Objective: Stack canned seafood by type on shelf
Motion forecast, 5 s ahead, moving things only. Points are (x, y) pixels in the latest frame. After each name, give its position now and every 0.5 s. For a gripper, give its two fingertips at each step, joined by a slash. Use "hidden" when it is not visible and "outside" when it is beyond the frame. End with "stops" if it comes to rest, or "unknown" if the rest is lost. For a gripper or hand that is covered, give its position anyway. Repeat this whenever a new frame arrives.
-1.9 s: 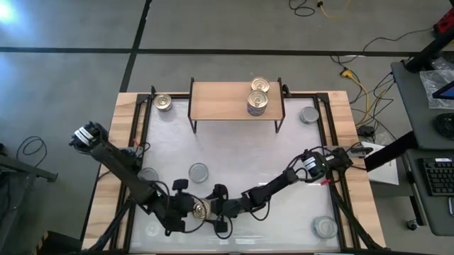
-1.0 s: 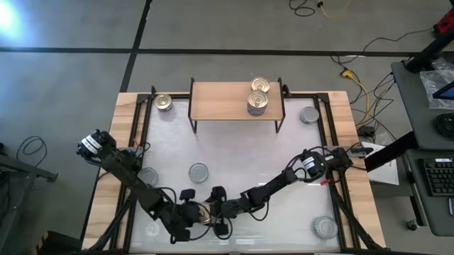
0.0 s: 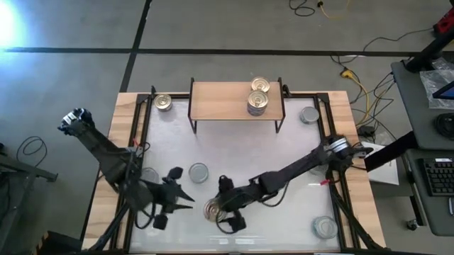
gold pull-tab can: (215, 210) (244, 147) (267, 72) (265, 75) (262, 77) (260, 79) stops
robot's left gripper: (194, 203)/(193, 208) (216, 170)/(215, 175) (227, 107)/(227, 111) (233, 78)/(233, 82) (238, 80)/(238, 83) (238, 79)/(239, 81) (239, 79)/(240, 81) (241, 79)/(242, 80) (242, 77)/(243, 79) (245, 76)/(245, 78) (260, 76)/(261, 79)
robot's right gripper: (219, 222)/(214, 203) (241, 157)/(241, 136) (260, 82)/(266, 67) (261, 80)/(265, 65) (259, 82)/(262, 69) (257, 88)/(258, 74) stops

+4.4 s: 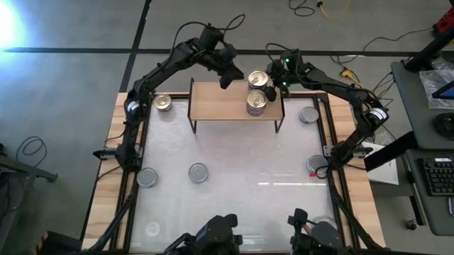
robot's left gripper: (244, 75)/(244, 78) (259, 77)/(259, 80) (261, 75)/(262, 78) (261, 79)/(262, 82) (259, 80)/(259, 83) (258, 79)/(259, 81) (249, 59)/(250, 62) (246, 71)/(247, 73) (245, 74)/(245, 77) (237, 65)/(238, 68) (215, 68)/(216, 71)
robot's right gripper: (255, 89)/(259, 76) (254, 89)/(258, 76) (254, 90)/(257, 77) (253, 91)/(256, 78) (254, 91)/(257, 77) (256, 90)/(259, 75) (258, 87)/(262, 72) (259, 88)/(264, 73) (261, 85)/(266, 71) (265, 80)/(271, 65) (262, 74)/(271, 58)

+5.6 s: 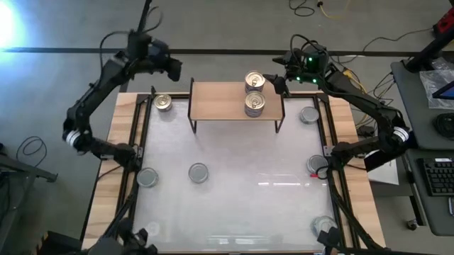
short gold pull-tab can: (163, 103) (163, 103) (163, 103) (163, 109) (165, 127) (168, 140) (180, 148) (192, 149) stops
robot's left gripper: (181, 62)/(183, 64) (168, 90)/(171, 89) (165, 99)/(167, 97) (162, 112)/(164, 109) (161, 132)/(163, 130) (162, 145)/(165, 143) (178, 151)/(181, 150) (202, 144)/(205, 145) (183, 127)/(185, 130) (172, 133)/(173, 136) (172, 136)/(174, 139)
robot's right gripper: (262, 74)/(271, 60) (262, 75)/(271, 61) (262, 73)/(271, 60) (263, 75)/(271, 62) (263, 76)/(271, 61) (264, 79)/(272, 64) (266, 78)/(274, 62) (260, 95)/(265, 76) (259, 113)/(267, 93) (245, 151)/(251, 134) (243, 184)/(247, 165)

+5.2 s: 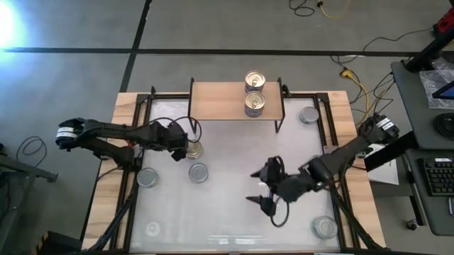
short gold pull-tab can: (194, 149) (204, 153) (225, 161) (226, 161) (234, 162) (247, 164) (248, 164) (249, 164) (248, 166) (248, 171) (250, 174)
robot's left gripper: (171, 138)/(173, 141) (187, 148)/(189, 150) (210, 164)/(211, 167) (213, 154)/(214, 158) (225, 165)/(225, 169) (239, 167)/(239, 171) (238, 161)/(237, 173) (243, 160)/(242, 176) (246, 162)/(245, 179) (246, 166)/(244, 183) (246, 165)/(244, 183)
robot's right gripper: (247, 197)/(251, 177) (249, 204)/(254, 183) (245, 190)/(252, 169) (246, 179)/(252, 161) (246, 174)/(251, 155) (261, 170)/(264, 153) (261, 173)/(263, 156) (259, 168)/(262, 151) (256, 168)/(258, 151) (258, 177)/(260, 160) (262, 178)/(264, 161)

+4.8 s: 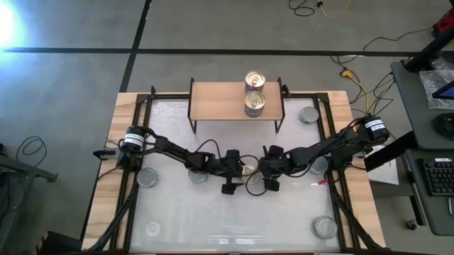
short gold pull-tab can: (250, 174) (250, 174) (250, 174) (252, 170) (253, 130) (255, 104) (256, 101) (257, 99) (255, 96) stops
robot's left gripper: (246, 166)/(244, 184) (250, 168)/(247, 186) (252, 170)/(249, 188) (252, 168)/(249, 186) (252, 130)/(253, 150) (251, 75)/(255, 94) (254, 80)/(258, 96) (256, 89)/(257, 106) (255, 88)/(255, 106) stops
robot's right gripper: (262, 178)/(265, 161) (258, 178)/(261, 161) (257, 176)/(259, 159) (262, 174)/(265, 157) (268, 159)/(272, 140) (266, 126)/(273, 106) (264, 92)/(276, 74) (255, 90)/(266, 72) (250, 91)/(260, 74) (246, 92)/(256, 75) (247, 94)/(256, 77)

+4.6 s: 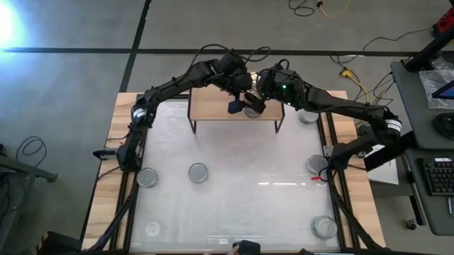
robot's left gripper: (254, 90)/(252, 107) (256, 89)/(254, 107) (252, 87)/(249, 106) (239, 95)/(239, 111) (236, 107)/(236, 126) (215, 122)/(216, 139) (201, 154)/(197, 174) (189, 168)/(188, 188) (183, 167)/(185, 185) (183, 168)/(187, 186) (185, 164)/(190, 181)
robot's right gripper: (246, 92)/(255, 75) (247, 95)/(257, 77) (249, 95)/(258, 78) (249, 90)/(260, 73) (250, 94)/(260, 75) (247, 137)/(247, 113) (242, 164)/(247, 141) (228, 190)/(234, 170) (219, 192)/(225, 175) (213, 176)/(222, 160) (204, 175)/(212, 159)

